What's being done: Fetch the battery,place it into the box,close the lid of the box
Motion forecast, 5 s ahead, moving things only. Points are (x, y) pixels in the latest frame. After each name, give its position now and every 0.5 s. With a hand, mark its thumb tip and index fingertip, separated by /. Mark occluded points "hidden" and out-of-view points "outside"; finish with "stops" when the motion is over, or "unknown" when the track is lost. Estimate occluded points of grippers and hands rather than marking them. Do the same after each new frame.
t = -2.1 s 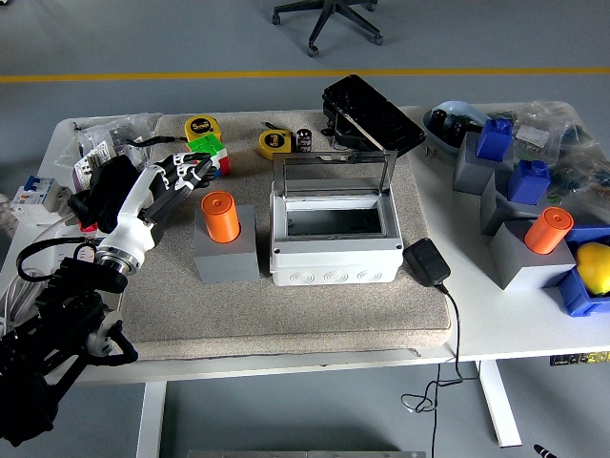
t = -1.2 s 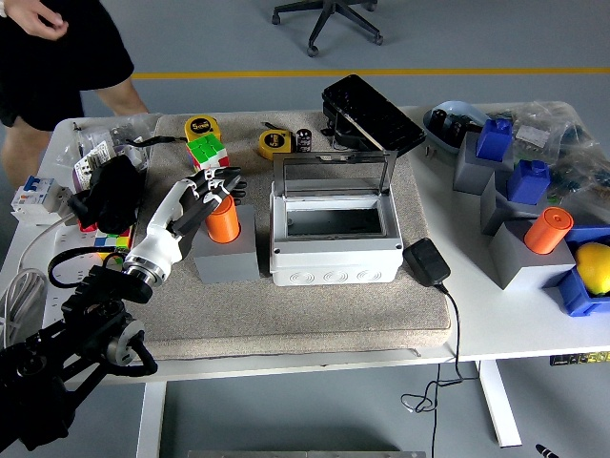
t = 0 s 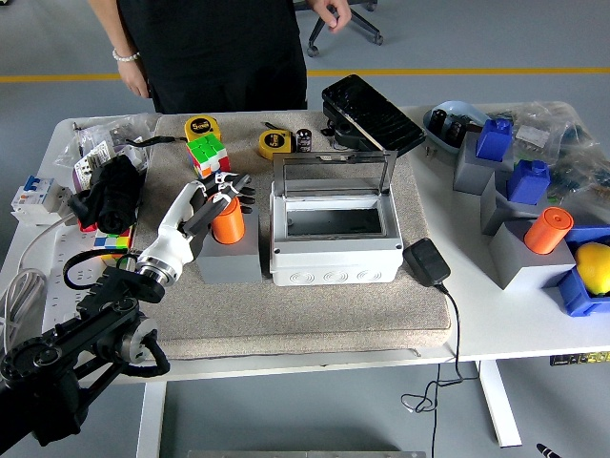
orange cylindrical battery: (226, 219) (226, 219) (224, 219) (222, 221) (226, 222) (230, 224) (234, 226) (232, 211) (274, 201) (331, 220) (333, 212)
left robot hand: (248, 177)/(250, 180) (248, 177)/(249, 187) (245, 171)/(245, 185) (245, 171)/(239, 195) (250, 172)/(240, 199) (255, 173)/(244, 201) (260, 173)/(248, 202) (262, 157)/(247, 186) (328, 163)/(298, 185) (412, 222)/(369, 200) (410, 224)/(369, 196)
human hand with watch on the right: (333, 26)/(335, 31) (334, 111)/(344, 124) (331, 125)/(345, 142) (331, 127)/(345, 145) (331, 127)/(345, 145) (331, 127)/(345, 145) (331, 127)/(345, 145) (331, 127)/(345, 145) (324, 124)/(349, 143) (306, 151)/(325, 178) (310, 152)/(325, 178)
human hand with bracelet on the left: (147, 94)/(144, 97) (204, 61)/(206, 70) (204, 65)/(207, 73) (201, 72)/(203, 81) stops

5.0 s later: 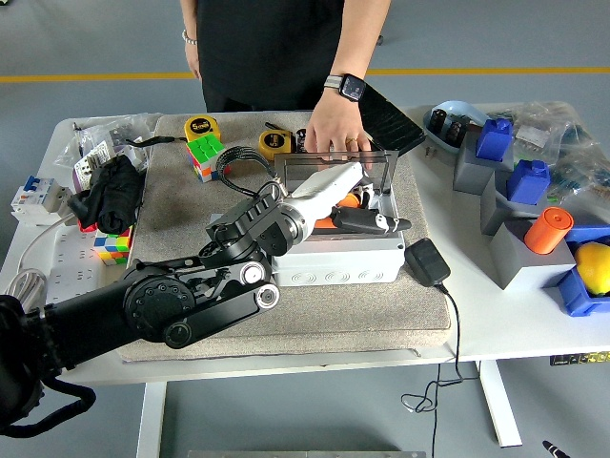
orange cylindrical battery: (333, 212) (338, 204) (319, 213) (303, 221) (302, 221) (302, 221) (307, 221) (328, 220) (340, 220) stops
left robot hand: (410, 224)/(369, 196) (417, 213)/(379, 187) (421, 210)/(384, 189) (423, 202)/(391, 189) (389, 192)/(359, 184) (334, 192)/(304, 187) (318, 207)/(284, 203) (354, 211)/(320, 205) (380, 204)/(345, 198) (383, 200)/(348, 195) (341, 197)/(311, 194)

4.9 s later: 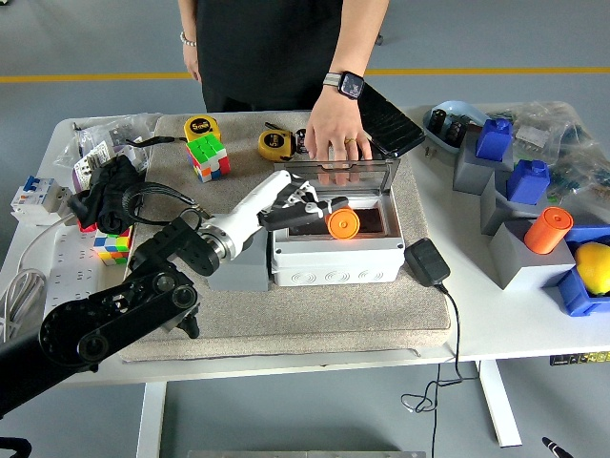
orange cylindrical battery: (342, 220) (342, 220) (342, 220) (342, 220) (340, 227) (340, 232) (340, 232) (340, 232) (342, 234) stops
transparent box lid: (336, 177) (336, 177) (336, 177) (336, 177) (336, 177) (336, 176) (336, 177) (337, 180) (340, 194) (343, 211) (341, 221)
left robot hand: (347, 200)/(316, 198) (317, 183)/(290, 182) (390, 194)/(364, 195) (392, 206)/(377, 200) (332, 184)/(317, 178) (317, 144)/(306, 138) (361, 132)/(348, 119) (388, 182)/(372, 155) (390, 208)/(370, 187) (399, 222)/(376, 201) (364, 175)/(350, 170)

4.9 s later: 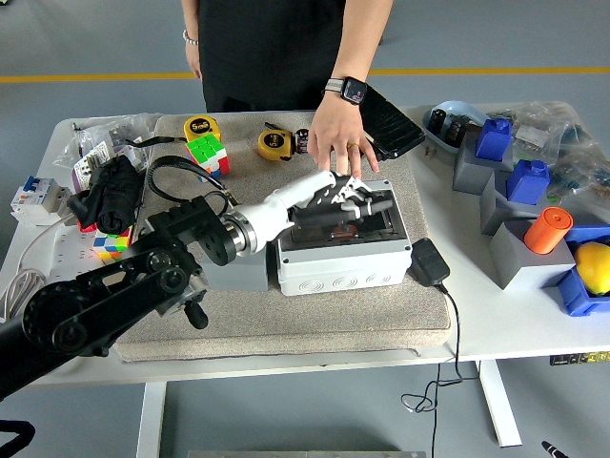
left robot hand: (391, 203)/(371, 193) (255, 64)/(266, 77) (155, 69)/(168, 82) (97, 76)/(110, 87) (95, 84)/(105, 94) (93, 86)/(101, 97) (102, 91)/(109, 101) (108, 95)/(114, 105) (108, 96)/(115, 106) (113, 98)/(118, 108) (120, 104)/(125, 113)
human hand with watch on the right: (315, 159)/(325, 181) (307, 125)/(321, 142) outside outside outside outside outside outside outside outside outside

